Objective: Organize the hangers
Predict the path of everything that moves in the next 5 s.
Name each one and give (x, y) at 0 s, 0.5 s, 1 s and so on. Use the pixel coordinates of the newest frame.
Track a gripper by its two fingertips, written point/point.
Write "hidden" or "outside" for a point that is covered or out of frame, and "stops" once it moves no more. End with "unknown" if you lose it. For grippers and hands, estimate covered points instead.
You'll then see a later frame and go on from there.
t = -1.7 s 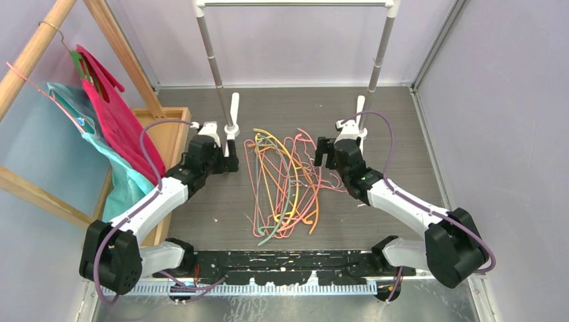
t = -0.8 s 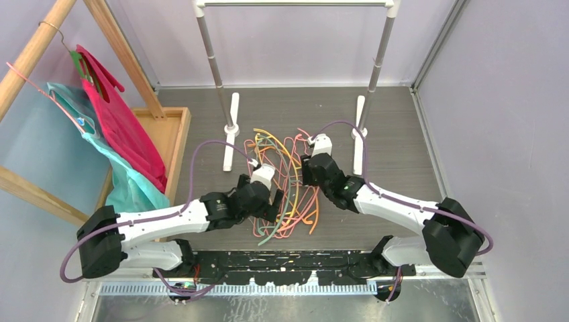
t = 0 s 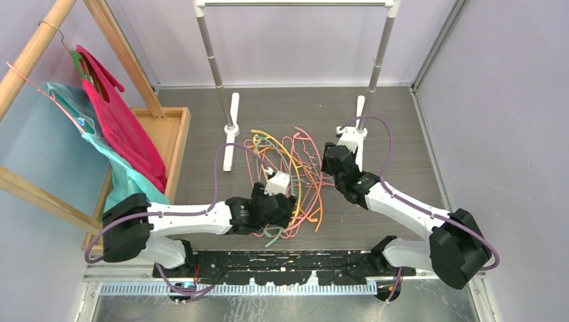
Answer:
green plastic hanger: (276, 189) (276, 189) (276, 189) (275, 189) (274, 180) (268, 157) (261, 121) (277, 84) (288, 63) (290, 59) (302, 59)
robot's left gripper: (266, 203)/(288, 212) (271, 203)/(292, 211) (275, 204)/(293, 210) (282, 208)/(289, 210) (285, 208)/(285, 209) (280, 189)/(281, 189) (278, 147)/(279, 147) (305, 101)/(305, 101) (303, 77)/(304, 77) (299, 62)/(300, 61) (304, 73)/(308, 70)
robot's right gripper: (327, 158)/(341, 159) (328, 158)/(341, 159) (331, 160)/(344, 161) (332, 162)/(345, 163) (332, 163)/(346, 164) (333, 163)/(346, 164) (333, 163)/(346, 164) (335, 155)/(349, 156) (337, 155)/(350, 157) (338, 156)/(351, 158) (335, 155)/(356, 158)

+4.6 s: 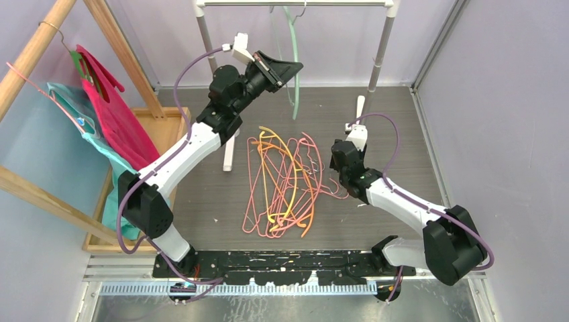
green plastic hanger: (290, 59) (307, 59) (298, 55) (299, 61) (301, 60) (296, 60) (301, 60) (296, 60) (299, 60) (304, 60) (299, 60)
robot's left gripper: (301, 65)/(301, 64) (301, 81)/(311, 75) (284, 114)/(296, 112) (266, 147)/(283, 147) (263, 166)/(282, 170) (277, 181)/(296, 193) (285, 194)/(305, 208) (276, 187)/(298, 201) (280, 182)/(302, 197) (293, 198)/(309, 212) (298, 203)/(310, 213)
robot's right gripper: (338, 156)/(352, 157) (335, 155)/(356, 158) (329, 161)/(348, 162) (319, 166)/(335, 167) (319, 169)/(322, 169) (320, 166)/(320, 166) (318, 165)/(318, 165) (312, 165)/(312, 165) (302, 166)/(315, 167) (313, 158)/(330, 160) (321, 161)/(338, 164)

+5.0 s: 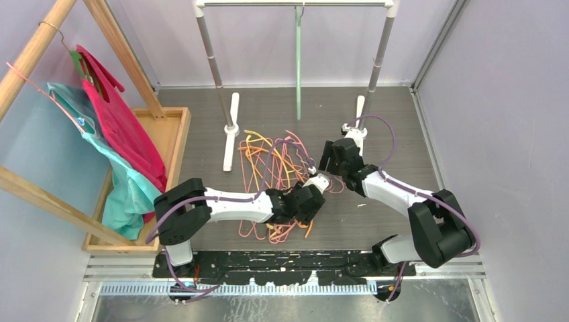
green plastic hanger: (299, 60) (303, 62) (304, 61) (303, 62) (306, 61) (304, 62) (307, 60) (310, 60) stops
pink plastic hanger: (294, 184) (299, 178) (285, 170) (251, 162) (242, 135) (239, 109) (243, 85) (260, 70) (267, 66) (277, 65) (272, 67)
pink wire hanger: (281, 189) (277, 184) (273, 181) stops
robot's left gripper: (299, 203)/(310, 212) (304, 206)/(305, 207) (292, 194)/(293, 195) (263, 177)/(264, 177) (256, 151)/(256, 151) (251, 128)/(252, 128) (258, 95)/(259, 95) (272, 79)/(273, 78) (276, 73)/(277, 73) (285, 70)/(285, 70) (279, 77)/(279, 77)
robot's right gripper: (322, 161)/(339, 164) (324, 163)/(341, 166) (327, 164)/(344, 167) (333, 161)/(349, 165) (337, 159)/(353, 164) stops

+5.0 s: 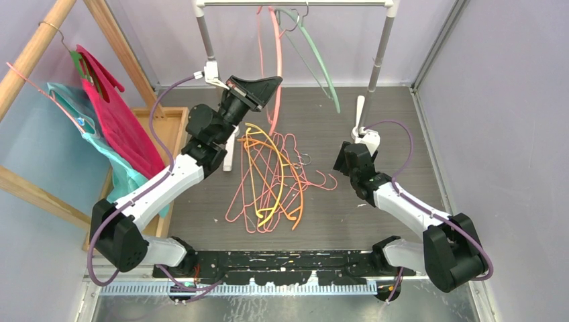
green plastic hanger: (312, 57) (311, 57) (310, 59) (309, 60) (303, 60) (299, 60) (313, 63) stops
pink plastic hanger: (272, 68) (271, 64) (282, 67) (274, 75) (274, 66) (284, 61) (294, 63) (297, 62) stops
robot's left gripper: (279, 77)/(279, 77) (280, 69)/(280, 69) (291, 68)/(291, 67) (281, 84)/(281, 83) (277, 66)/(278, 66) (289, 61)/(289, 61) (299, 64)/(299, 64) (277, 88)/(281, 80) (274, 159)/(289, 159) (268, 189)/(278, 191) (269, 189)/(285, 194)
robot's right gripper: (340, 159)/(357, 164) (339, 156)/(356, 161) (340, 156)/(356, 161) (339, 157)/(356, 161) (339, 158)/(355, 162) (339, 156)/(355, 160) (338, 156)/(355, 160) (337, 155)/(358, 161) (328, 161)/(347, 165) stops

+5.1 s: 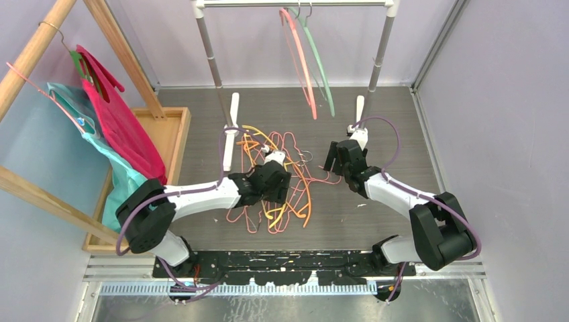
yellow plastic hanger: (270, 176) (270, 176) (270, 176) (271, 175) (273, 170) (271, 165) (262, 141) (253, 111) (248, 72) (258, 64) (268, 61)
robot's left gripper: (268, 189)/(285, 194) (271, 190)/(293, 196) (277, 190)/(295, 195) (280, 191)/(290, 193) (288, 189)/(289, 189) (279, 190)/(280, 190) (267, 171)/(268, 171) (263, 124)/(264, 124) (258, 85)/(258, 85) (266, 70)/(266, 70) (273, 63)/(273, 63)

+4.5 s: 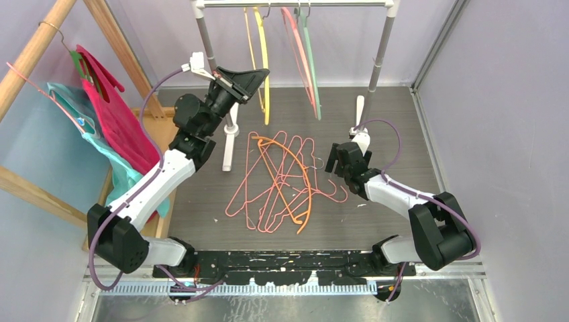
yellow plastic hanger: (259, 63) (269, 60) (282, 59) stops
orange plastic hanger: (287, 181) (287, 181) (287, 181) (287, 181) (287, 181) (287, 181) (287, 181) (286, 180) (292, 175) (271, 168) (258, 150)
robot's left gripper: (266, 70)/(266, 69) (273, 63)/(274, 63) (284, 66)/(285, 64) (271, 84)/(283, 77) (258, 151)/(278, 151) (287, 191)/(307, 199) (300, 194)/(317, 201) (303, 198)/(313, 201) (306, 199)/(306, 200) (285, 191)/(286, 192) (274, 178)/(275, 178)
robot's right gripper: (331, 163)/(352, 167) (331, 163)/(352, 167) (331, 163)/(353, 168) (331, 162)/(354, 168) (331, 162)/(354, 168) (333, 162)/(357, 168) (338, 159)/(362, 166) stops

